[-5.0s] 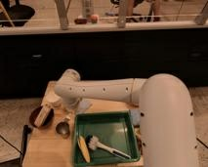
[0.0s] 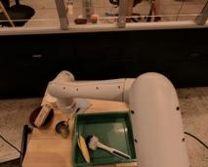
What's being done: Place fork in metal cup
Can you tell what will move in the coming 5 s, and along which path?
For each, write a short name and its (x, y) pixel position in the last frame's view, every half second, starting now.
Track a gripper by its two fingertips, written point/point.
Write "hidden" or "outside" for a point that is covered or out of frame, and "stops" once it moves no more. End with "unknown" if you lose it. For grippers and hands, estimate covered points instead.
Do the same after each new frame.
metal fork: (70, 119) (70, 119) (67, 120) (62, 122) (59, 124) (60, 124) (68, 121) (72, 118) stops
robot's right gripper: (70, 122)/(69, 121) (70, 122)/(68, 121) (67, 123)/(65, 122) (63, 126)/(61, 125) (63, 129)/(56, 127) (70, 131)/(50, 124) (72, 131)/(50, 124) stops

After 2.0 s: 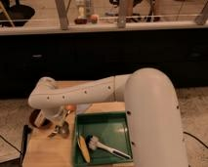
metal fork: (59, 124) (60, 124) (68, 121) (72, 118) stops
robot's right gripper: (63, 129)/(56, 127) (70, 131)/(50, 124) (72, 131)/(50, 124) stops

